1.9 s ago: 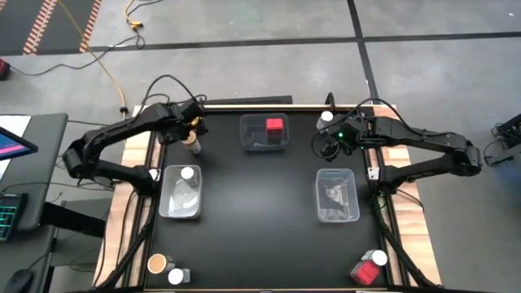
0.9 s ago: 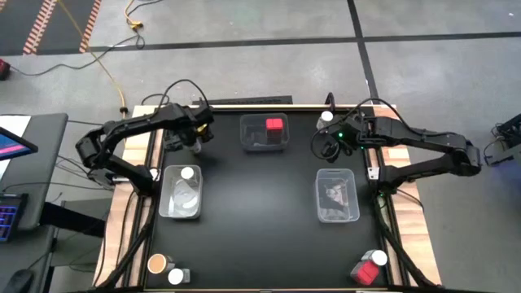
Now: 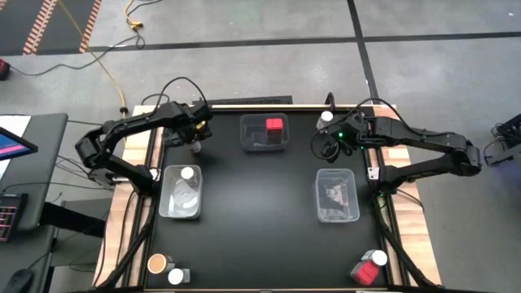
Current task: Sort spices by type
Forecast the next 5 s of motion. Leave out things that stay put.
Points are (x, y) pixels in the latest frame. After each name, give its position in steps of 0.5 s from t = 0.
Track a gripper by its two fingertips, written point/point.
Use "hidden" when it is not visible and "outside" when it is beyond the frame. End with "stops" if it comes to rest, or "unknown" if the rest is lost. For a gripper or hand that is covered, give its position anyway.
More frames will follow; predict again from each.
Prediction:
wooden-lid spice jar: (191, 142) (198, 149) (205, 157) (212, 164) (222, 169) (231, 173) (240, 177) stops
robot's left gripper: (185, 143)/(198, 140) (194, 142)/(205, 147) (203, 146)/(204, 157) (213, 155)/(206, 166) (223, 163)/(213, 172) (237, 164)/(228, 173) (240, 170)/(230, 179) stops

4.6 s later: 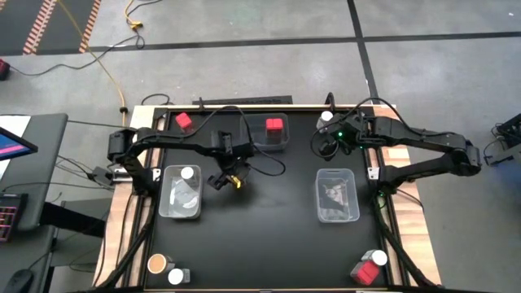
robot's left gripper: (240, 170)/(231, 181) (241, 169)/(230, 182) (241, 162)/(232, 177) (233, 168)/(227, 184) (223, 169)/(217, 187) (205, 162)/(202, 181) (204, 163)/(201, 181) (207, 164)/(204, 183) stops
robot's right gripper: (320, 143)/(333, 132) (320, 143)/(333, 132) (315, 145)/(327, 133) (300, 153)/(307, 138) (274, 171)/(278, 153) (239, 177)/(243, 158) (235, 183)/(238, 166) (235, 181)/(238, 164) (233, 177)/(237, 159) (237, 177)/(243, 158) (239, 181)/(241, 161)

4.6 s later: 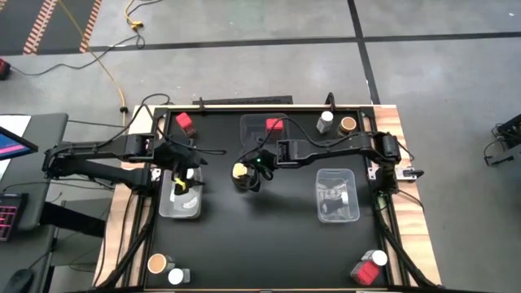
wooden-lid spice jar: (240, 179) (240, 179) (240, 179) (240, 179) (240, 177) (240, 178) (240, 178) (242, 175) (262, 163) (313, 161) (339, 168)
robot's right gripper: (238, 177)/(243, 158) (239, 180)/(240, 159) (233, 177)/(235, 157) (235, 179)/(237, 160) (236, 180)/(238, 161) (238, 181)/(239, 162) (237, 186)/(238, 169) (235, 183)/(237, 168) (255, 167)/(259, 151) (312, 166)/(317, 151) (338, 173)/(343, 160)

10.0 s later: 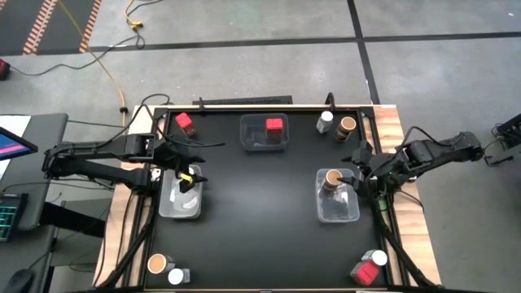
robot's left gripper: (206, 162)/(207, 179) (208, 160)/(209, 177) (217, 146)/(223, 163) (216, 144)/(221, 161) (206, 140)/(212, 156) stops
robot's right gripper: (337, 180)/(341, 161) (331, 175)/(336, 156) (316, 149)/(327, 136) (304, 131)/(317, 119) (321, 110)/(340, 102) (340, 113)/(360, 109) (337, 126)/(356, 123) (336, 125)/(355, 123) (336, 125)/(355, 122) (336, 131)/(354, 128) (337, 131)/(353, 128)

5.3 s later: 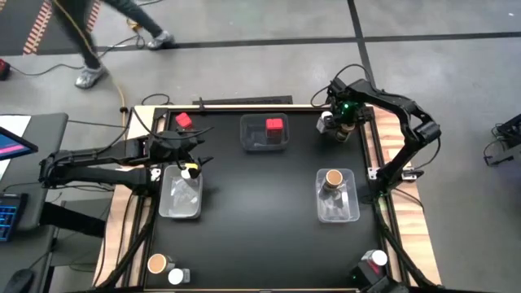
wooden-lid spice jar: (346, 129) (351, 129) (349, 137) (344, 160) (345, 187) (344, 197) (339, 200) (333, 201) stops
robot's right gripper: (338, 132)/(353, 129) (344, 130)/(360, 127) (345, 134)/(362, 132) (341, 164)/(356, 157) (341, 193)/(355, 184) (344, 201)/(359, 194) (340, 203)/(355, 197) (336, 206)/(351, 198) (333, 205)/(347, 197) (330, 205)/(345, 197) (336, 203)/(352, 194)

